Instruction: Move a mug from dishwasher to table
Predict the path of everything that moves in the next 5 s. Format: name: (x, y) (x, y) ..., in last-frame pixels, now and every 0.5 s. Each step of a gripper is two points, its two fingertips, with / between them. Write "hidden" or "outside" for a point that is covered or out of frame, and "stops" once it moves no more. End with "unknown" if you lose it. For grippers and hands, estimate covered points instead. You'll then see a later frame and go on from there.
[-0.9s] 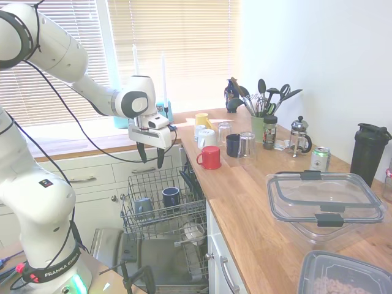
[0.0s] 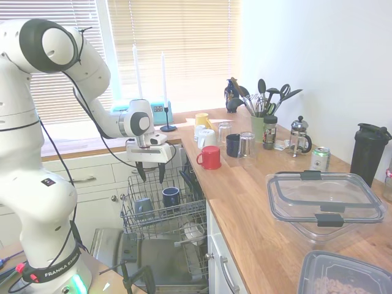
gripper: (167, 181)/(152, 180) (160, 193)/(144, 194) (157, 204)/(140, 205) (161, 204)/(145, 206) (166, 206)/(149, 209) (159, 204)/(142, 206) (160, 206)/(144, 207) (159, 209)/(143, 209) (158, 214)/(142, 213) (157, 214)/(142, 213) (155, 214)/(145, 213)

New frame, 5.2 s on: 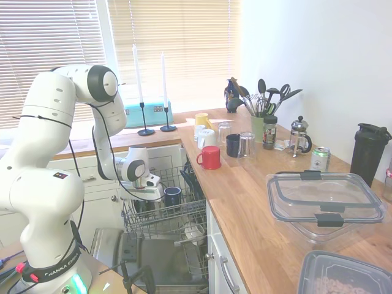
light blue-grey mug: (145, 206) (145, 206) (146, 203) (146, 192) (154, 177) (161, 161) (173, 154) (185, 147) (197, 142) (201, 145) (201, 146)
gripper: (154, 215)/(146, 214) (150, 214)/(147, 214) (150, 211)/(149, 211) (151, 201)/(150, 201) (159, 186)/(158, 186) (165, 168)/(164, 168) (181, 151)/(180, 150) (191, 148)/(190, 148) (202, 154)/(201, 154) (205, 156)/(204, 156) (205, 156)/(202, 156)

